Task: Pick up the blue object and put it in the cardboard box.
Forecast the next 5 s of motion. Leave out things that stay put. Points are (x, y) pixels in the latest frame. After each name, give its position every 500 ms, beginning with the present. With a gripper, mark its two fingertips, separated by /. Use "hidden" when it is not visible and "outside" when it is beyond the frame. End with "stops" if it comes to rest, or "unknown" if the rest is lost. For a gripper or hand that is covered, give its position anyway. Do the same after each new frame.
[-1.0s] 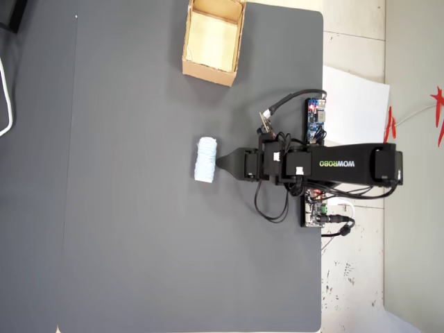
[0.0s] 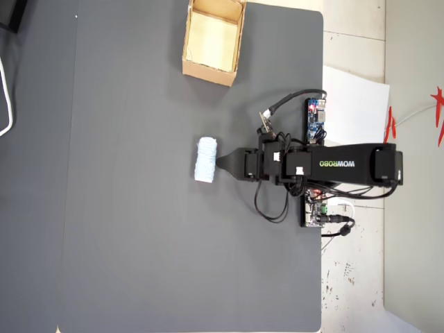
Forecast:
light blue spool of twine: (205, 160) (205, 160) (205, 160) (203, 159) (205, 160) (204, 153) (216, 143) (213, 93) (214, 43) (217, 50) (215, 48)
gripper: (221, 162)/(231, 164) (221, 162)/(234, 164) (211, 160)/(226, 162) (199, 157)/(216, 160) (201, 154)/(212, 156) (198, 147)/(207, 150) (210, 136)/(217, 140) (207, 76)/(209, 86) (217, 21)/(219, 40) (206, 51)/(209, 69) (206, 131)/(211, 138)

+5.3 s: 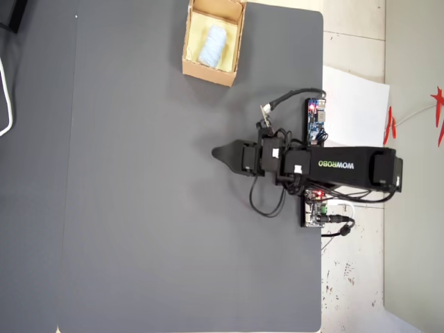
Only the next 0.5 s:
gripper: (216, 154)/(224, 157) (221, 162)/(231, 164)

